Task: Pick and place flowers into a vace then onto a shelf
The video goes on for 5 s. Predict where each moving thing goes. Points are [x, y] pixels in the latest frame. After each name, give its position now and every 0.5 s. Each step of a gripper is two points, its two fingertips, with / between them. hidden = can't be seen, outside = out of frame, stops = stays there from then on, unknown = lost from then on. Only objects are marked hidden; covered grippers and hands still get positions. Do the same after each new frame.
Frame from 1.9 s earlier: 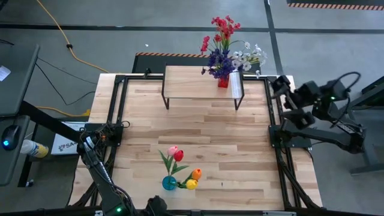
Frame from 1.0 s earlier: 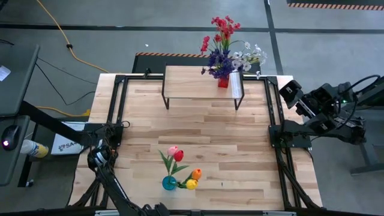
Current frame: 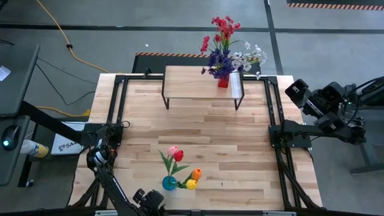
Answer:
robot's left gripper: [158, 198]/[165, 204] [158, 198]/[165, 205] [158, 198]/[165, 205] [157, 199]/[165, 205] [157, 199]/[165, 205] [157, 198]/[164, 204] [157, 199]/[165, 204] [159, 197]/[170, 207] [164, 198]/[172, 210] [167, 187]/[174, 197] [160, 182]/[168, 191]

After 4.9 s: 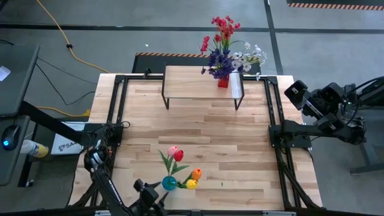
blue vase with tulips: [177, 172] [177, 172] [177, 172] [177, 172] [179, 171] [180, 171] [182, 170] [183, 166] [183, 163] [181, 159] [183, 139]
robot's left gripper: [161, 183]/[169, 192] [161, 181]/[169, 190] [164, 178]/[172, 186] [167, 175]/[175, 183] [168, 174]/[176, 182] [170, 175]/[177, 183] [171, 173]/[179, 182] [173, 170]/[181, 178] [176, 170]/[180, 174] [174, 167]/[179, 171] [178, 154]/[183, 158]
robot's right gripper: [315, 125]/[299, 110] [315, 125]/[299, 110] [314, 125]/[299, 110] [313, 125]/[297, 110] [312, 124]/[297, 110] [307, 124]/[292, 110] stops

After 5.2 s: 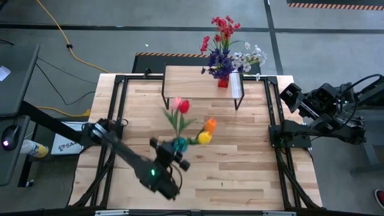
blue vase with tulips: [185, 127] [182, 99] [178, 71] [176, 49] [178, 52] [179, 55] [178, 55] [178, 57] stops
robot's left gripper: [179, 139]/[185, 143] [168, 90]/[175, 92] [165, 70]/[171, 69] [176, 65]/[183, 65] [178, 66]/[184, 66] [176, 70]/[182, 69] [176, 71]/[182, 70] [175, 73]/[184, 72] stops
robot's right gripper: [309, 127]/[292, 113] [318, 127]/[303, 112] [331, 131]/[316, 115] [331, 133]/[316, 118] [329, 133]/[313, 119] [328, 136]/[312, 122] stops

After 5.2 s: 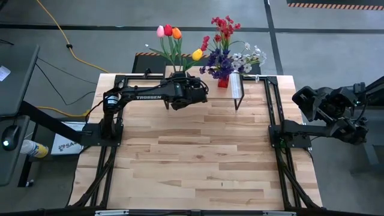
robot's left gripper: [172, 73]/[187, 72] [172, 73]/[187, 72] [174, 76]/[189, 76] [173, 76]/[189, 76] [173, 77]/[188, 78] [175, 82]/[191, 84] [176, 96]/[193, 102] [165, 118]/[179, 130] [154, 133]/[166, 146] [150, 139]/[162, 149] [148, 120]/[161, 127]
robot's right gripper: [327, 136]/[311, 122] [325, 136]/[308, 122] [324, 136]/[308, 122] [323, 136]/[307, 122] [323, 136]/[306, 123] [321, 136]/[305, 123] [321, 136]/[304, 123] [323, 141]/[306, 129] [324, 143]/[306, 132] [324, 148]/[306, 140] [314, 149]/[297, 142]

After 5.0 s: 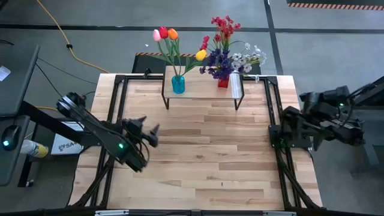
robot's left gripper: [148, 120]/[161, 127] [133, 104]/[144, 112] [128, 101]/[137, 107] [138, 108]/[145, 115] [139, 109]/[146, 116] [141, 110]/[148, 117] [152, 107]/[161, 115] [158, 103]/[163, 112] [155, 102]/[161, 111] [153, 103]/[160, 111] [150, 100]/[158, 108]
robot's right gripper: [314, 149]/[297, 142] [328, 154]/[312, 146] [324, 157]/[309, 148] [320, 159]/[307, 152] [298, 158]/[286, 152] [284, 154]/[272, 145] [283, 154]/[270, 145] [282, 156]/[270, 148] [272, 154]/[261, 145] [264, 149]/[253, 140] [250, 137]/[243, 125]

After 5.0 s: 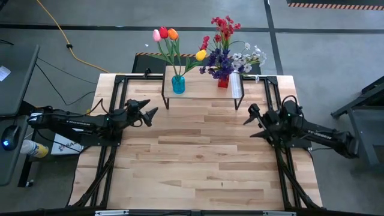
robot's left gripper: [150, 100]/[158, 108] [147, 98]/[156, 105] [145, 96]/[154, 103] [140, 94]/[151, 99] [141, 94]/[151, 100] [142, 95]/[152, 101] [138, 93]/[148, 98] [135, 91]/[144, 96] [148, 103]/[153, 114] stops
robot's right gripper: [250, 137]/[243, 125] [246, 129]/[241, 117] [244, 133]/[239, 122] [242, 132]/[238, 120] [241, 132]/[238, 121] [241, 132]/[238, 121] [241, 132]/[238, 121] [241, 132]/[238, 121] [241, 132]/[238, 121] [241, 132]/[238, 121] [238, 127]/[237, 115]

